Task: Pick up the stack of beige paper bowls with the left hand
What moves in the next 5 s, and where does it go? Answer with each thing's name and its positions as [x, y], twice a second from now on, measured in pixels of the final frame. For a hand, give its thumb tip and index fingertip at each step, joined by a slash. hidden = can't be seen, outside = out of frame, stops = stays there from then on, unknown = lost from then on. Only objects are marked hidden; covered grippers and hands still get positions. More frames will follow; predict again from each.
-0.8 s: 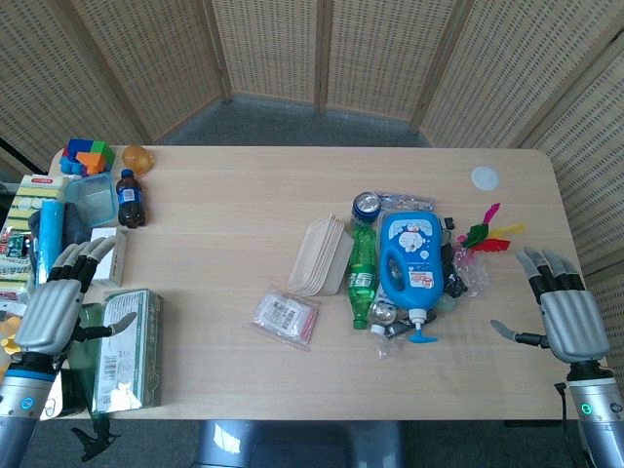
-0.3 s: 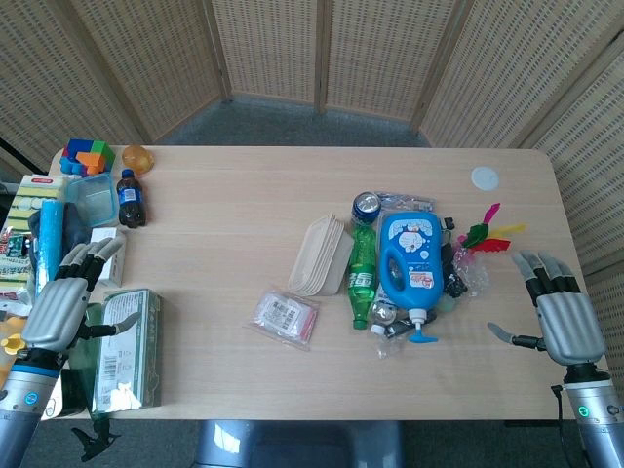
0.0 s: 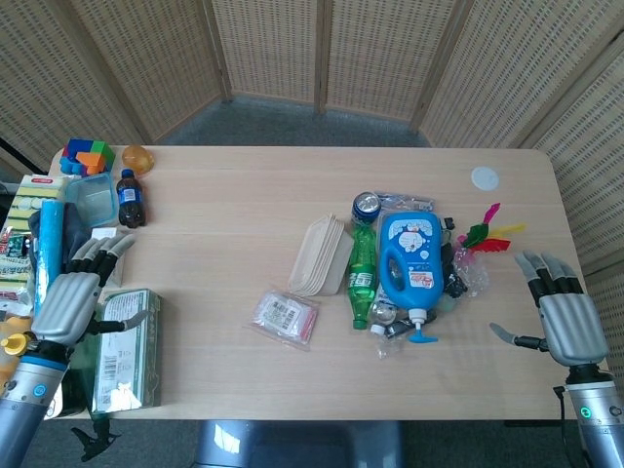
stack of beige paper bowls: [321, 255] [321, 255] [321, 255] [321, 255] [321, 255] [325, 252] [328, 248] [321, 250] [315, 250] [295, 250] [290, 227]
left robot hand: [146, 312]/[135, 237] [171, 296]/[192, 229] [215, 278]/[252, 222] [254, 272]/[300, 228] [282, 272]/[326, 237] [306, 269]/[345, 241] [315, 265]/[350, 244] [308, 266]/[342, 248] [304, 265]/[335, 246] [294, 256]/[317, 235] [288, 233]/[304, 208]
right robot hand: [490, 325]/[516, 254] [496, 328]/[523, 257] [508, 332]/[538, 261] [520, 335]/[554, 263] [534, 338]/[573, 266] [548, 339]/[591, 268] [556, 339]/[597, 267] [558, 337]/[594, 264] [561, 336]/[595, 262] [557, 334]/[590, 261] [548, 333]/[577, 260]

